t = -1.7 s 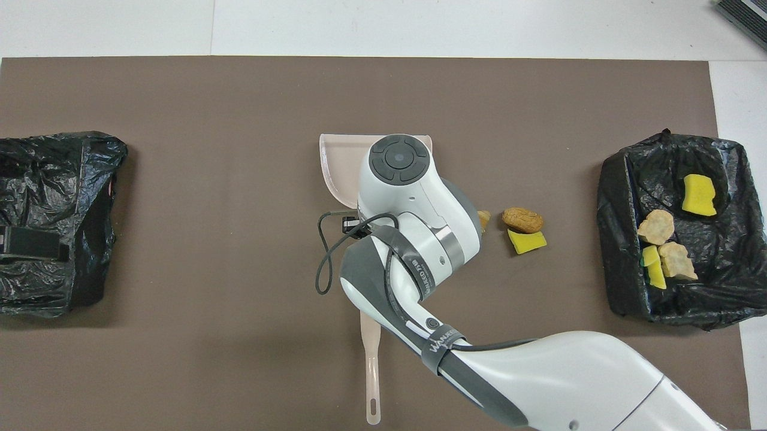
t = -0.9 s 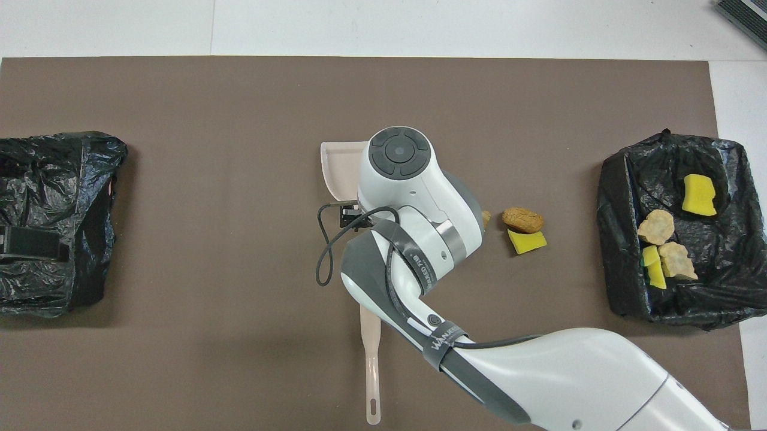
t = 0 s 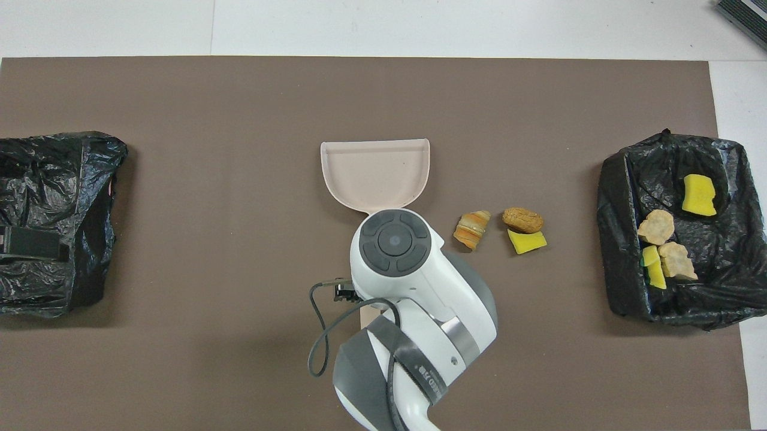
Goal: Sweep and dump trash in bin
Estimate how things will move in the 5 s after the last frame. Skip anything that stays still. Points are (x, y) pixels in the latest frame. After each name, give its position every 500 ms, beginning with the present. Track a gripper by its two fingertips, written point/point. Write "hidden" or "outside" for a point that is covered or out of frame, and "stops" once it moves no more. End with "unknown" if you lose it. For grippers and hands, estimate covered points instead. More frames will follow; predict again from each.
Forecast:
beige hand brush: (372, 342) (372, 342) (372, 342) (372, 342) (369, 345) (390, 345) (440, 332) (491, 305) (539, 278) (565, 267) (572, 264)
robot's left gripper: (58, 252)/outside (58, 252)/outside (58, 252)/outside (58, 252)/outside (58, 252)/outside (58, 252)/outside (58, 252)/outside (76, 253)/(1, 258) (192, 252)/(124, 254) (269, 253)/(209, 257) (321, 239)/(267, 242)
robot's right gripper: (406, 293)/(357, 296) (408, 347)/(360, 351) (402, 364)/(360, 367) (389, 372)/(360, 374) (379, 380)/(366, 381) (398, 380)/(385, 380) (449, 373)/(435, 372) (501, 338)/(487, 337) (555, 304)/(541, 304) (577, 295)/(564, 296) (587, 291)/(575, 293)

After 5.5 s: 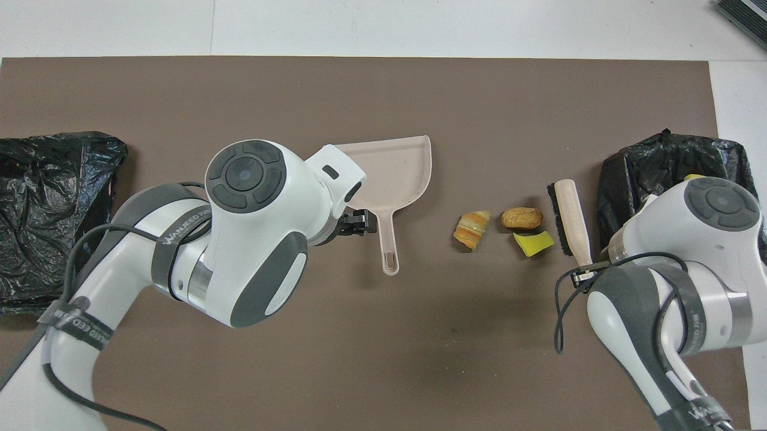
beige dustpan: (380, 188) (380, 188) (380, 188) (380, 188) (378, 185) (353, 176) (312, 191) (292, 219) (311, 233) (315, 235) (319, 236)
beige hand brush: (581, 255) (581, 262) (581, 263) (577, 265) (575, 266) (574, 267) (560, 269) (524, 274) (491, 277) (462, 278) (422, 285)
striped bread piece: (472, 229) (472, 229) (472, 229) (472, 229) (472, 229) (472, 229) (472, 229) (455, 228) (428, 223) (407, 218) (372, 212)
brown nugget: (521, 218) (521, 218) (521, 218) (521, 218) (521, 218) (521, 218) (515, 219) (484, 218) (453, 214) (430, 213) (394, 215)
yellow sponge scrap: (533, 243) (533, 243) (533, 243) (533, 243) (533, 243) (533, 243) (524, 244) (491, 244) (461, 242) (435, 241) (395, 244)
robot's left gripper: (361, 227)/(310, 230) (383, 227)/(336, 228) (400, 236)/(354, 236) (407, 244)/(363, 243) (388, 251)/(371, 250) (339, 236)/(324, 232) (249, 248)/(237, 238) (219, 264)/(211, 252) (241, 270)/(236, 255) (243, 264)/(239, 249) (247, 266)/(243, 251)
robot's right gripper: (599, 284)/(586, 286) (597, 289)/(585, 291) (596, 290)/(584, 292) (594, 291)/(582, 294) (592, 290)/(580, 292) (589, 293)/(577, 295) (579, 294)/(567, 296) (535, 301)/(523, 303) (501, 304)/(489, 305) (475, 305)/(463, 306) (434, 312)/(423, 312)

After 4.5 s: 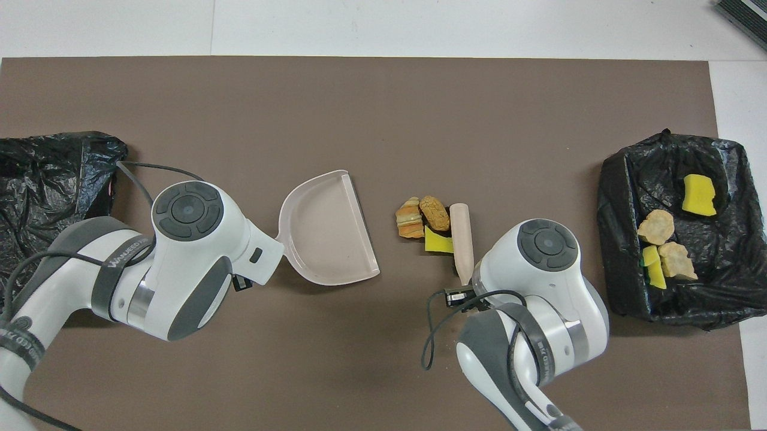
beige dustpan: (315, 235) (319, 235) (320, 236) (320, 236) (319, 235) (318, 234) (316, 231) (295, 214) (224, 181) (124, 171) (48, 206)
beige hand brush: (466, 278) (426, 284) (388, 293) (386, 285) (418, 254) (394, 247) (372, 257) (411, 251) (422, 272) (387, 312) (366, 326)
striped bread piece: (410, 219) (376, 212) (346, 207) (334, 204) (334, 204) (325, 202) (313, 201) (284, 186) (207, 157) (120, 142) hidden
brown nugget: (434, 213) (398, 215) (372, 212) (364, 210) (364, 210) (352, 208) (328, 225) (303, 211) (232, 178) (132, 169) (51, 205)
yellow sponge scrap: (439, 241) (399, 244) (358, 259) (339, 269) (339, 269) (339, 266) (338, 263) (324, 241) (261, 204) (166, 189) (76, 222)
robot's left gripper: (243, 264)/(239, 249) (247, 266)/(243, 251) (248, 267)/(243, 252) (248, 267)/(243, 252) (248, 267)/(243, 252) (248, 267)/(243, 252) (249, 267)/(243, 253) (244, 263)/(235, 250) (174, 244)/(161, 233) (61, 245)/(44, 237) outside
robot's right gripper: (477, 305)/(465, 306) (439, 311)/(427, 311) (393, 325)/(381, 327) (393, 330)/(380, 332) (436, 287)/(424, 289) (413, 266)/(401, 269) (384, 286)/(373, 291) (438, 275)/(426, 279) (446, 306)/(432, 310) (396, 351)/(382, 353) (364, 368)/(351, 369)

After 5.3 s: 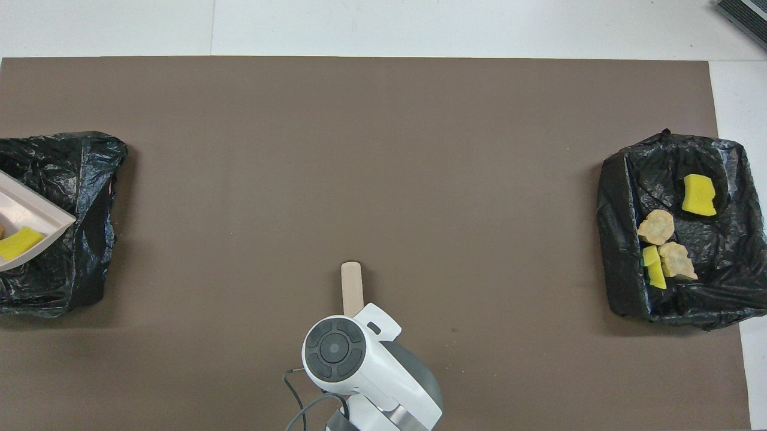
beige dustpan: (0, 227) (0, 242) (0, 257) hidden hidden hidden hidden (2, 171) (83, 150) (226, 131) (332, 144)
striped bread piece: hidden hidden (23, 206) (34, 210) (38, 212) (38, 212) (38, 212) (38, 212) (38, 212) hidden (38, 212)
brown nugget: (0, 227) hidden (55, 205) (59, 203) (61, 202) (61, 202) (61, 202) (61, 202) (61, 202) hidden (61, 202)
yellow sponge scrap: (19, 243) hidden hidden hidden (13, 227) (9, 229) (3, 234) (0, 238) (0, 238) hidden (0, 238)
robot's left gripper: outside outside outside outside outside outside outside outside (40, 237)/(17, 232) (244, 208)/(225, 209) (346, 212)/(330, 213)
robot's right gripper: (367, 368)/(351, 370) (382, 358)/(332, 362) (434, 321)/(378, 327) (522, 253)/(465, 267) (619, 206)/(561, 227) (674, 187)/(610, 204) (691, 187)/(626, 201) (737, 186)/(670, 191) (766, 208)/(694, 206) stops

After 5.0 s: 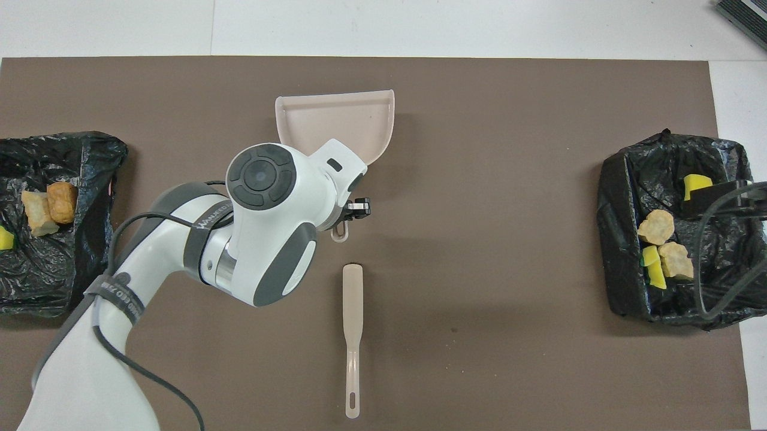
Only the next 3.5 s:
beige dustpan: (337, 145) (357, 162) stops
robot's left gripper: (348, 213)/(332, 214) (365, 223)/(350, 223) (372, 216)/(339, 218) (309, 196)/(260, 203) (202, 206)/(148, 214) (119, 232)/(56, 234) (87, 238)/(16, 241) (70, 229)/outside

